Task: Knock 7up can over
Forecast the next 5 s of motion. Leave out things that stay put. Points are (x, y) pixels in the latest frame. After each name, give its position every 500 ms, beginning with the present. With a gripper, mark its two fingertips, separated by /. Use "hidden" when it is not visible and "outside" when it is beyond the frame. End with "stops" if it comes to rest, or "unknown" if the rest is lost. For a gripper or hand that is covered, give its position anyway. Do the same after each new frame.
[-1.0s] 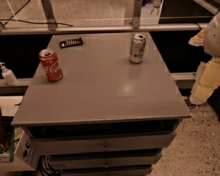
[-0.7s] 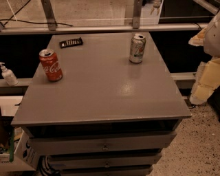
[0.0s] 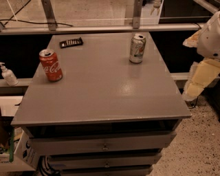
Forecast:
silver 7up can: (137, 48) (137, 48) (137, 48) (137, 48) (137, 48) (137, 48) (135, 48) (133, 49) (127, 51) (114, 60) (115, 65)
robot gripper: (186, 98)/(184, 44) (172, 90)/(175, 44) (158, 81)/(166, 42) (148, 73)/(160, 39) (139, 65)/(155, 38) (130, 62)/(147, 39) (123, 59)/(140, 39) (123, 58)/(137, 37) (124, 58)/(132, 37) (128, 61)/(129, 39) (132, 65)/(129, 42)

